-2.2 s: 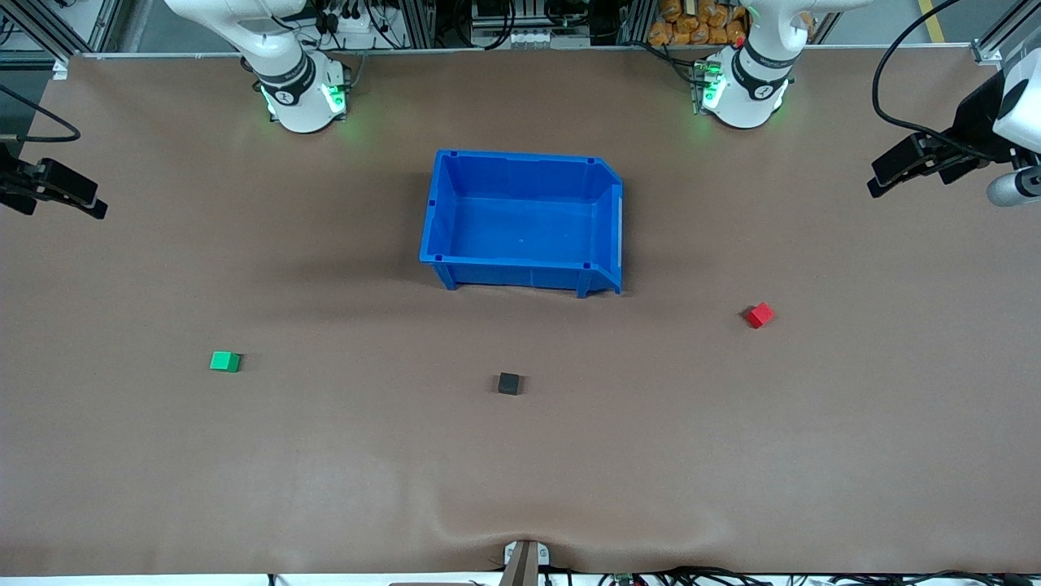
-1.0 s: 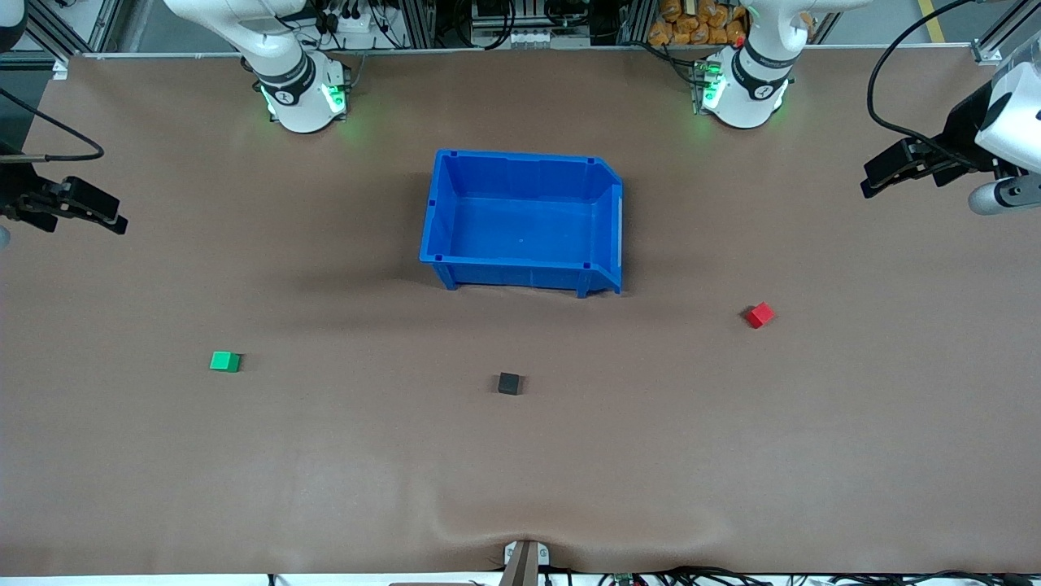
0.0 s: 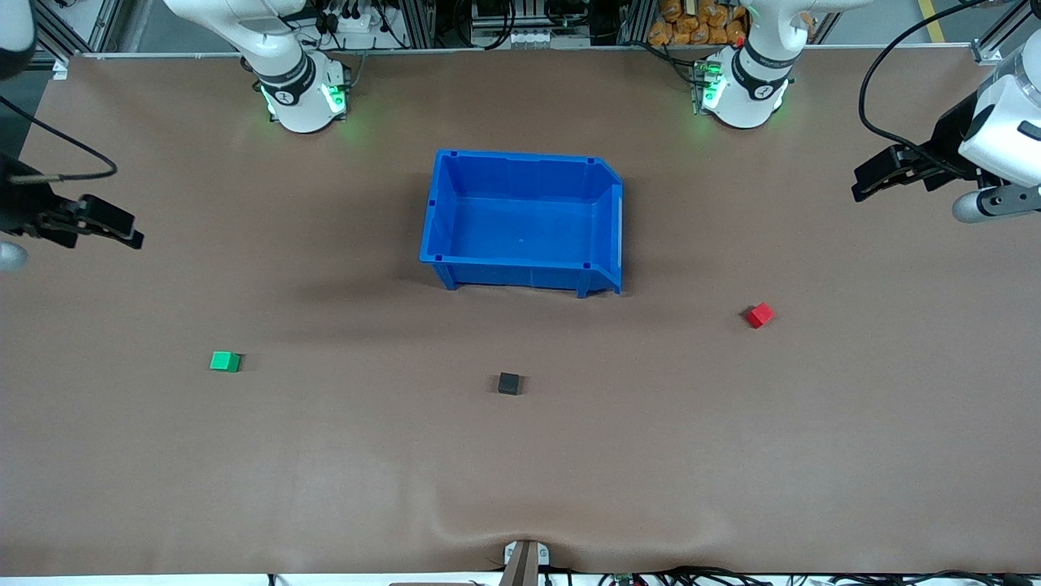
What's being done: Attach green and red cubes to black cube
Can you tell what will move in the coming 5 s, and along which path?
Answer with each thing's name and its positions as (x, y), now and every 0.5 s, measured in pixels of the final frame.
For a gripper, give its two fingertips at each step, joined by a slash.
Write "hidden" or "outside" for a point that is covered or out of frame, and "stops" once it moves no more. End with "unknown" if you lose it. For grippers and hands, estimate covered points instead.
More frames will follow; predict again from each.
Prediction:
green cube: (224, 361) (224, 361) (224, 361) (224, 361) (224, 361) (224, 361) (224, 361) (224, 362) (220, 370) (216, 379) (223, 385)
robot's left gripper: (863, 200)/(930, 189) (863, 202)/(931, 190) (854, 205)/(921, 192) (834, 223)/(897, 213) (828, 244)/(888, 236) (814, 259)/(870, 252) (797, 271)/(849, 265) (790, 302)/(833, 288) (789, 327)/(822, 302) (782, 337)/(813, 310) (774, 339)/(804, 313)
robot's right gripper: (79, 243)/(140, 243) (150, 277)/(202, 277) (211, 305)/(259, 302) (210, 318)/(255, 317) (192, 353)/(236, 350) (191, 363)/(234, 361) (196, 360)/(238, 359) (205, 360)/(233, 359) (210, 364)/(228, 360) (196, 385)/(214, 377) (208, 386)/(226, 374)

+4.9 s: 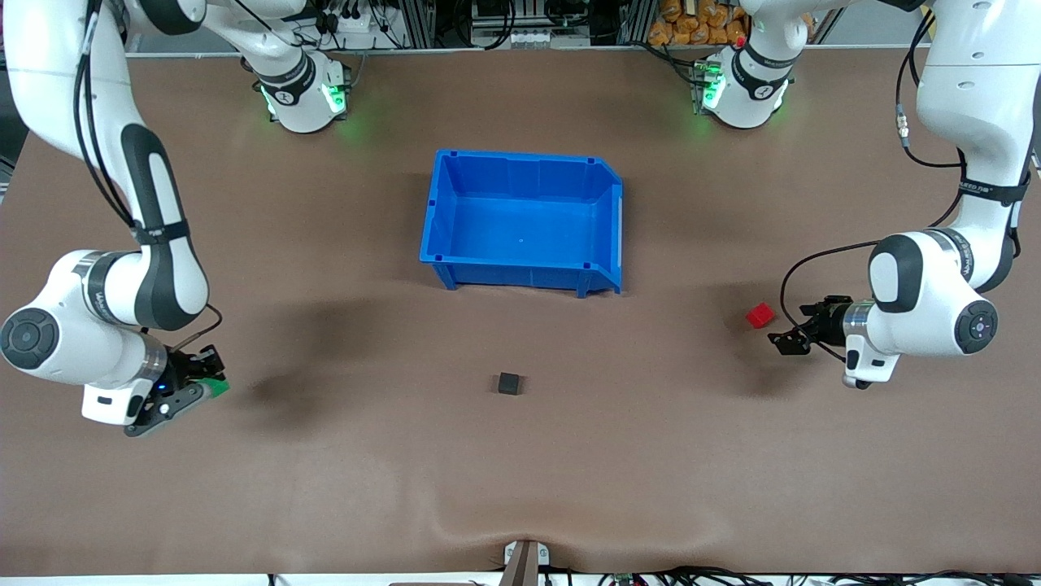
green cube: (213, 386) (275, 377) (350, 360) (409, 362) hidden hidden hidden hidden hidden hidden (490, 381)
red cube: (760, 316) (760, 316) (760, 316) (760, 316) (760, 314) (761, 313) (755, 317) (735, 331) (696, 348) (662, 369) (614, 375)
robot's left gripper: (775, 338)/(805, 312) (768, 338)/(797, 312) (759, 334)/(788, 310) (757, 332)/(783, 310) (756, 328)/(779, 308) (759, 323)/(772, 312) (755, 324)/(766, 313) (739, 342)/(749, 328) (698, 359)/(706, 343) (665, 381)/(669, 362) (618, 383)/(620, 364)
robot's right gripper: (201, 387)/(219, 376) (272, 383)/(287, 368) (347, 367)/(358, 349) (405, 364)/(413, 347) (443, 377)/(449, 359) (469, 380)/(472, 362) (475, 385)/(478, 367) (479, 389)/(482, 371) (487, 392)/(491, 369) (483, 408)/(489, 364) (420, 423)/(434, 376)

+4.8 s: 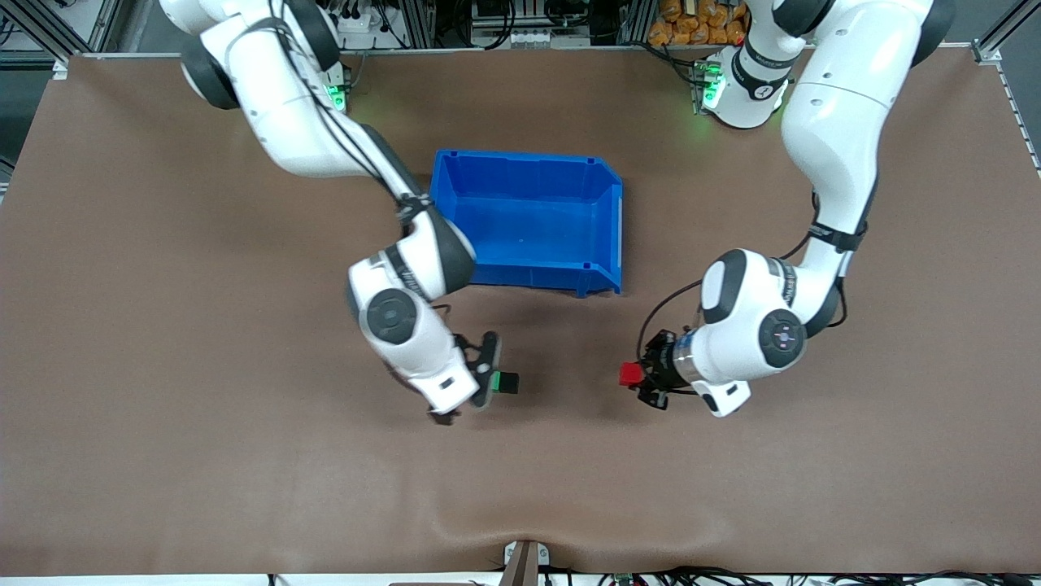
red cube: (631, 374) (577, 376) (556, 378) (539, 380) (532, 383) (527, 381) (524, 371) stops
robot's left gripper: (635, 383)/(638, 364) (582, 383)/(583, 364) (551, 381)/(551, 362) (545, 386)/(545, 368) (538, 393)/(538, 375) (530, 389)/(530, 371) (529, 380)/(530, 362) (527, 387)/(531, 356) (540, 411)/(553, 369) (561, 406)/(585, 366) (596, 366)/(632, 329)
robot's right gripper: (455, 412)/(465, 366) (330, 444)/(357, 395) (200, 397)/(247, 350) (117, 306)/(181, 280) (36, 232)/(105, 224) (46, 206)/(111, 207) (61, 204)/(122, 204) (54, 210)/(117, 210) (77, 217)/(141, 214) stops

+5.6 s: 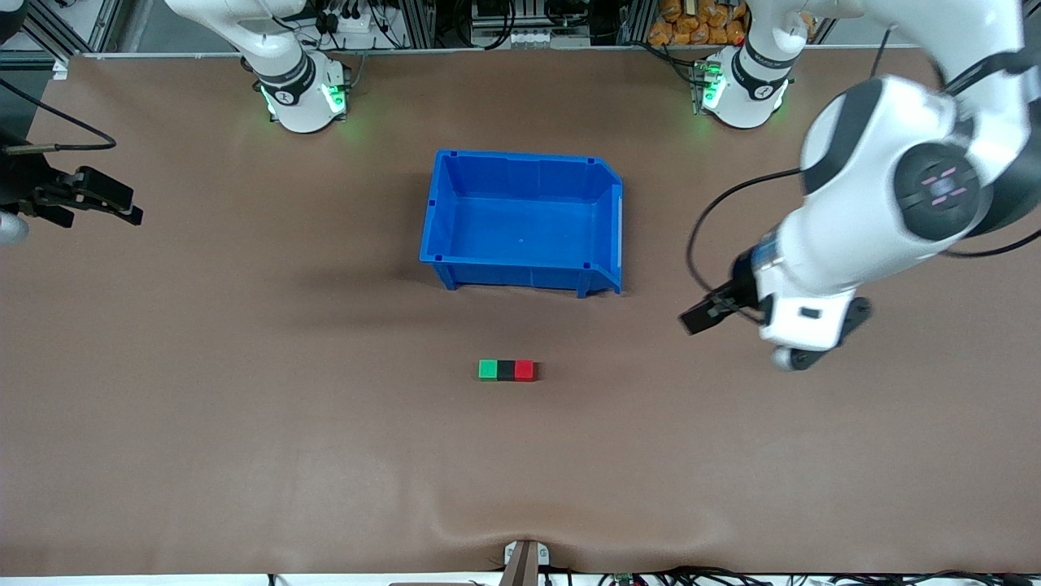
robot's left gripper: (690, 322)/(736, 288) (752, 287)/(804, 258) (797, 263)/(852, 239) (831, 233)/(891, 216) (848, 226)/(914, 217) (858, 225)/(924, 217) (858, 202)/(927, 198) (852, 166)/(922, 164) (866, 167)/(936, 166) (866, 172)/(935, 170) (870, 166)/(940, 163)

